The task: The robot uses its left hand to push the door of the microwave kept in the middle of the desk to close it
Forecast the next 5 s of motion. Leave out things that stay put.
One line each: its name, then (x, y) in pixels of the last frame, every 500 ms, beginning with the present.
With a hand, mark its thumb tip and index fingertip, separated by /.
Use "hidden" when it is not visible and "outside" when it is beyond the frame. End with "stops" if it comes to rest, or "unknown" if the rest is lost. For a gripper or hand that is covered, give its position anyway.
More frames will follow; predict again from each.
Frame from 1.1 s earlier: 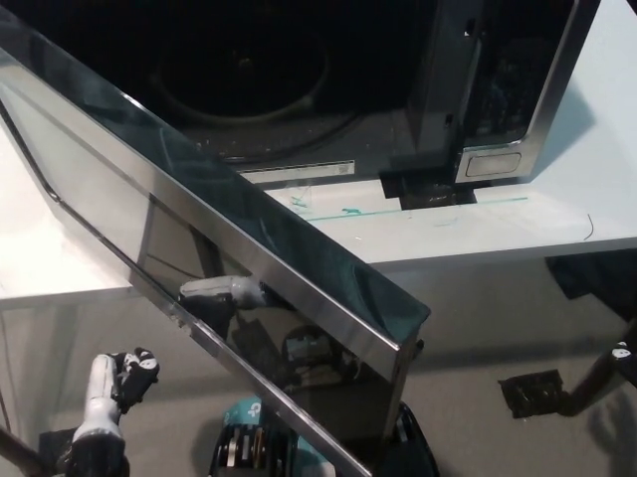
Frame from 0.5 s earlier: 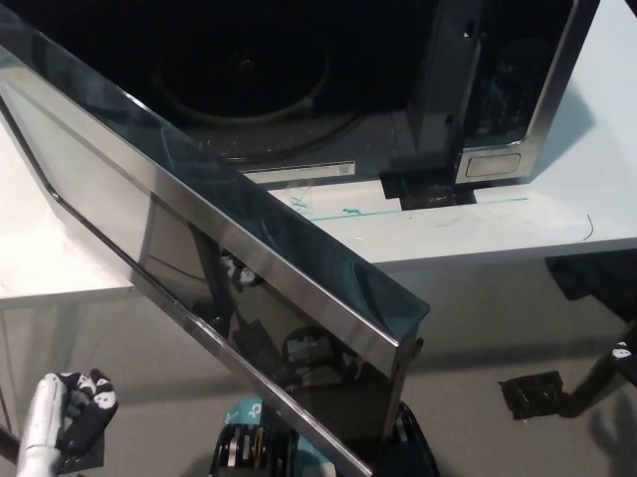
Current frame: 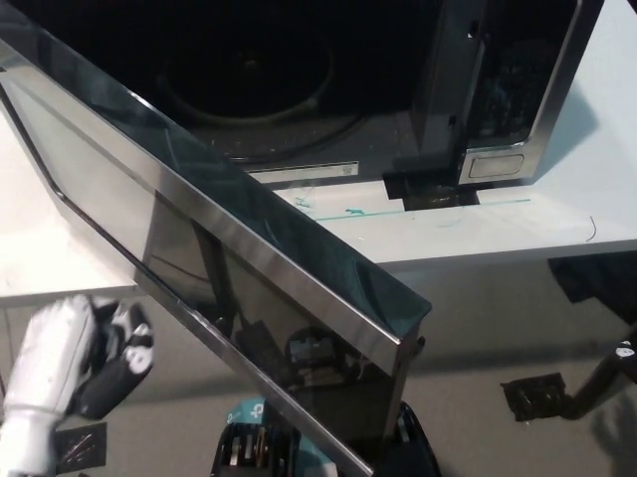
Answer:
black glass and steel microwave door: (193, 248) (218, 215) (245, 164) (245, 113) (242, 93) stops
left robot hand: (134, 307)/(118, 320) (204, 212)/(185, 219) (236, 167)/(216, 180) (220, 130)/(205, 140) (207, 109)/(191, 121) (183, 176)/(169, 188) (153, 294)/(141, 306) (127, 350)/(119, 365) (116, 329)/(108, 342) (129, 307)/(122, 318) (129, 314)/(120, 328)
right robot hand: (625, 344)/(635, 354) (632, 345)/(635, 357) outside outside (631, 372)/(635, 382) outside outside outside outside (633, 347)/(635, 358) (633, 347)/(635, 358)

